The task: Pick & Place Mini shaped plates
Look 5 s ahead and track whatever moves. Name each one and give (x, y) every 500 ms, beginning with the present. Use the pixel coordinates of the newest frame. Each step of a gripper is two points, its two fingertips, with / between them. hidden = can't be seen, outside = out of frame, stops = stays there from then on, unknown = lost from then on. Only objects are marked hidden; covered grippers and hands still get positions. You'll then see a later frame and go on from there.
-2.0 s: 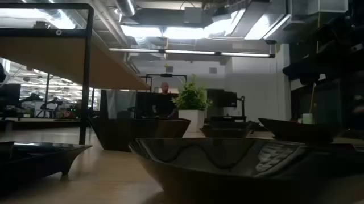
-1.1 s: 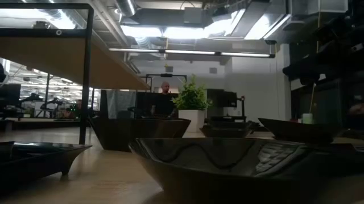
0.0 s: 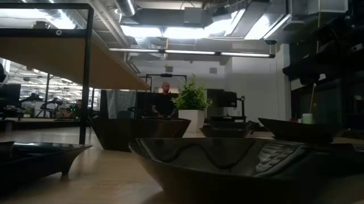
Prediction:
robot's right gripper: (291, 70)/(284, 74) (287, 52)/(281, 60) (276, 46)/(273, 52) (258, 59)/(256, 59) (237, 57)/(235, 53) (244, 89)/(241, 84) (250, 114)/(245, 109) (251, 124)/(246, 119) (250, 125)/(245, 119) (247, 125)/(245, 122) (250, 132)/(247, 129)

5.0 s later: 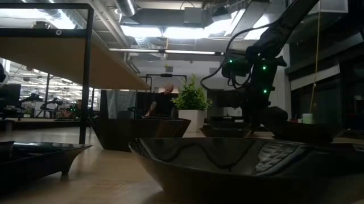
small black square plate: (245, 131) (246, 127) (244, 111) (226, 78) (199, 52) (169, 31) (147, 32) (129, 55) (130, 65) stops
robot's right gripper: (250, 132)/(247, 129) (241, 124)/(240, 122) (243, 112)/(243, 112) (223, 76)/(223, 76) (196, 49)/(196, 49) (169, 28)/(169, 27) (147, 28)/(147, 28) (130, 56)/(130, 56) (127, 62)/(127, 61) stops

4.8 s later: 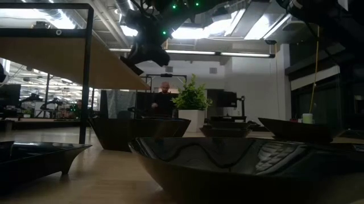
robot's right gripper: (128, 63)/(128, 62) (126, 61)/(126, 60) (126, 61)/(126, 60) (126, 64)/(125, 57) (135, 69)/(131, 60) (166, 48)/(161, 46) (201, 49)/(195, 50) (221, 83)/(218, 79) (230, 113)/(231, 106) (236, 125)/(236, 116) (231, 130)/(231, 122)

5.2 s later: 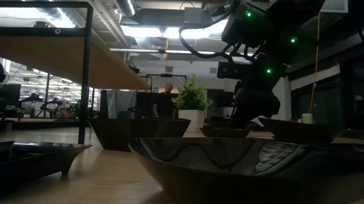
small black teardrop plate: (227, 126) (227, 126) (224, 116) (220, 105) (196, 74) (176, 46) (157, 24) (136, 12) (121, 15) (111, 37) (113, 46)
robot's right gripper: (230, 128)/(230, 123) (229, 126)/(229, 125) (225, 120)/(225, 120) (217, 102)/(217, 101) (194, 70)/(194, 70) (174, 37)/(174, 37) (159, 19)/(159, 19) (137, 7)/(137, 6) (119, 2)/(119, 2) (114, 34)/(114, 34) (116, 43)/(116, 43)

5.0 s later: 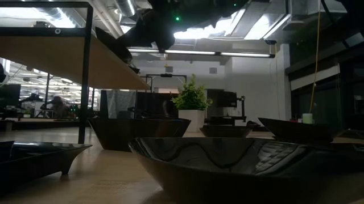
small black teardrop plate: (113, 46) (115, 53) (115, 57) (115, 58) (115, 58) (114, 58) (112, 58) (110, 58) (108, 58) stops
robot's right gripper: (116, 43)/(116, 43) (117, 46)/(118, 45) (119, 37)/(120, 36) (136, 44)/(138, 43) (134, 55)/(134, 54) (137, 57)/(137, 57) (130, 63)/(130, 63) (123, 51)/(123, 51) (143, 45)/(143, 45) (160, 36)/(160, 37) (208, 78)/(208, 78)

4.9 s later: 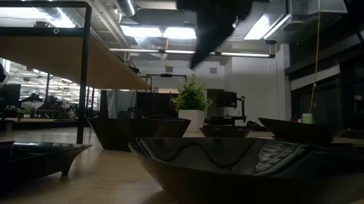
small black rectangular plate: (226, 131) (226, 131) (226, 131) (226, 131) (226, 131) (226, 131) (226, 131) (226, 131) (219, 122) (207, 106) (182, 72)
robot's right gripper: (192, 69)/(192, 69) (218, 92)/(220, 90) (225, 111)/(227, 108) (219, 110)/(221, 108) (212, 108)/(214, 106) (217, 119)/(219, 117) (226, 134)/(227, 131) (225, 133)/(225, 133) (214, 118)/(214, 118) (203, 103)/(203, 103) (179, 62)/(179, 62)

